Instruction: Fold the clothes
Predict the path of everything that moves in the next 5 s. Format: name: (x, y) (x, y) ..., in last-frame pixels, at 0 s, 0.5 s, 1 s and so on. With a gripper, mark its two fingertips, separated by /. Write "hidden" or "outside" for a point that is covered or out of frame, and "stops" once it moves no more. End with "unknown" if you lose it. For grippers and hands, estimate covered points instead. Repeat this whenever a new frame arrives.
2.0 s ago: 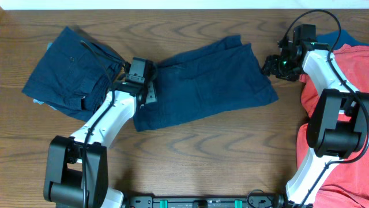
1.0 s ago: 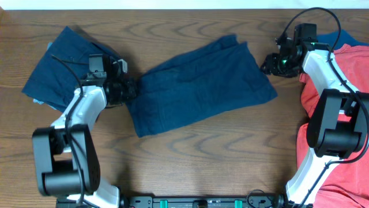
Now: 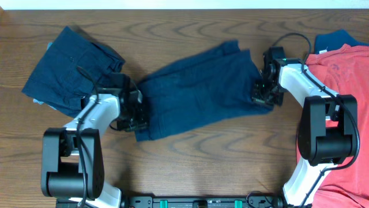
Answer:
navy blue shorts: (202, 91) (184, 112) (184, 112) (185, 111) (187, 109) (194, 104) (193, 105) (193, 105) (193, 105) (193, 104) (195, 99)
robot's left gripper: (143, 127)/(149, 125) (116, 133)/(122, 131) (109, 122)/(123, 118) (110, 120)/(126, 117) (109, 117)/(124, 113) (112, 116)/(129, 112) (114, 103)/(132, 100) (120, 101)/(128, 99) (122, 105)/(129, 103) (122, 105)/(129, 103) (124, 106)/(124, 106)
robot's right gripper: (257, 105)/(260, 106) (256, 102)/(272, 107) (239, 74)/(252, 75) (233, 78)/(234, 78) (240, 57)/(240, 57) (230, 61)/(246, 61) (248, 63)/(263, 66) (245, 65)/(256, 66) (233, 67)/(245, 68) (233, 63)/(233, 63) (242, 37)/(242, 37)

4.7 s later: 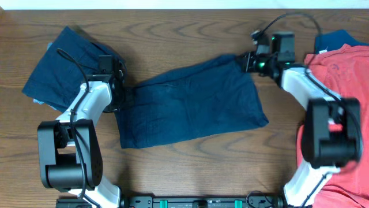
navy blue shorts: (194, 103) (196, 96) (194, 95) (193, 95) (194, 97) (199, 104) (202, 109) (202, 109) (200, 106) (195, 99) (194, 101)
robot's left gripper: (122, 105)/(128, 104) (122, 106)/(123, 106) (119, 105)/(124, 104) (115, 108)/(128, 104) (122, 106)/(132, 104) (127, 105)/(130, 105) (128, 106)/(140, 104) (134, 105)/(141, 104) (137, 104)/(137, 104) (127, 95)/(127, 95) (115, 100)/(131, 97)
robot's right gripper: (237, 55)/(237, 55) (240, 35)/(240, 35) (226, 45)/(241, 46) (252, 57)/(269, 62) (251, 86)/(256, 87) (263, 111)/(263, 111) (264, 83)/(282, 89) (255, 72)/(267, 75) (249, 64)/(249, 64) (251, 52)/(252, 52) (250, 72)/(257, 74)

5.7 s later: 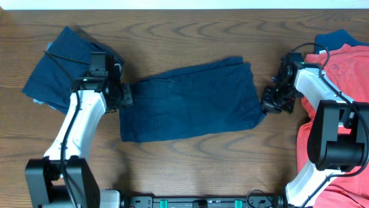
navy blue shorts: (193, 102) (197, 102) (197, 102) (196, 102) (196, 102) (196, 102) (196, 102) (196, 100) (196, 98) (198, 97) (203, 96)
robot's left gripper: (119, 101)/(132, 98) (135, 101)/(146, 101) (131, 99)/(133, 98) (126, 96)/(137, 94) (133, 120)/(143, 117) (132, 121)/(143, 119) (132, 121)/(143, 119) (132, 121)/(143, 118) (132, 121)/(143, 118) (133, 121)/(143, 118) (151, 113)/(157, 112)
robot's right gripper: (265, 110)/(265, 110) (271, 114)/(271, 114) (279, 120)/(279, 120) (257, 69)/(264, 71) (243, 64)/(251, 65) (242, 47)/(242, 47) (245, 65)/(251, 67) (242, 63)/(242, 63) (248, 50)/(248, 50) (245, 57)/(252, 60) (238, 88)/(239, 89)

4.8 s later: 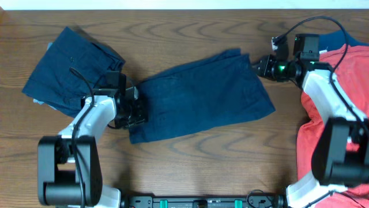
navy blue shorts: (200, 97) (208, 94) (209, 94) (210, 94) (209, 94) (207, 94) (206, 94) (206, 95) (207, 95) (208, 95) (210, 95)
robot's left gripper: (141, 122)/(148, 119) (159, 118)/(166, 117) (135, 125)/(142, 124) (144, 111)/(152, 110) (157, 122)/(161, 122) (157, 122)/(161, 122) (154, 123)/(158, 123) (159, 85)/(164, 85) (169, 92)/(174, 91) (142, 101)/(148, 99) (125, 107)/(147, 102)
robot's right gripper: (249, 68)/(252, 69) (232, 107)/(232, 107) (256, 102)/(256, 102) (260, 102)/(260, 102) (251, 98)/(251, 98) (224, 120)/(224, 120) (264, 114)/(264, 114) (244, 71)/(244, 71) (215, 79)/(215, 79) (259, 74)/(259, 75) (244, 89)/(245, 89)

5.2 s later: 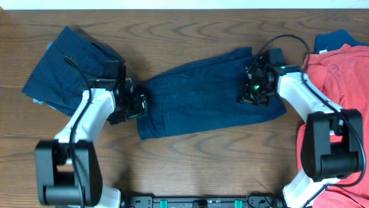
navy blue shorts: (211, 95) (211, 95) (220, 93) (206, 103) (189, 105) (178, 105) (190, 101) (201, 98) (206, 97) (207, 98) (211, 100)
robot's left gripper: (126, 118)/(148, 112) (138, 117)/(155, 109) (161, 113)/(164, 112) (147, 125)/(148, 125) (120, 111)/(121, 111) (126, 105)/(126, 105) (136, 93)/(137, 93) (188, 83)/(188, 83) (218, 89)/(220, 89) (214, 90)/(225, 90) (183, 94)/(193, 93)
robot's right gripper: (237, 101)/(237, 101) (237, 104)/(237, 104) (238, 103)/(238, 103) (238, 105)/(238, 105) (235, 97)/(235, 97) (228, 109)/(228, 109) (228, 116)/(228, 116) (228, 116)/(228, 116) (228, 116)/(228, 116) (229, 119)/(232, 120) (243, 107)/(253, 109)

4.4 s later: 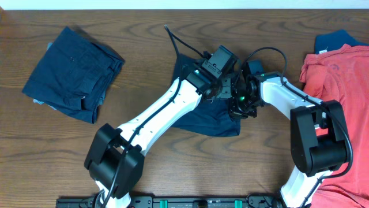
navy blue shorts: (206, 97) (210, 100) (214, 102) (215, 103) (217, 103) (217, 103) (218, 102) (219, 102) (221, 101) (223, 101) (225, 102)
robot's left gripper: (216, 90)/(226, 89) (187, 94)/(198, 94) (191, 107)/(192, 107) (179, 116)/(180, 116) (190, 84)/(190, 84) (192, 86)/(193, 86) (177, 80)/(179, 80) (184, 97)/(187, 97) (194, 134)/(196, 135) (170, 117)/(172, 117) (181, 116)/(187, 116)
robot's right gripper: (227, 116)/(229, 117) (243, 112)/(253, 114) (235, 117)/(235, 117) (243, 131)/(243, 131) (246, 88)/(246, 88) (238, 87)/(238, 87) (251, 89)/(251, 89) (241, 112)/(241, 112) (240, 134)/(240, 134) (244, 137)/(244, 137) (240, 105)/(241, 105)

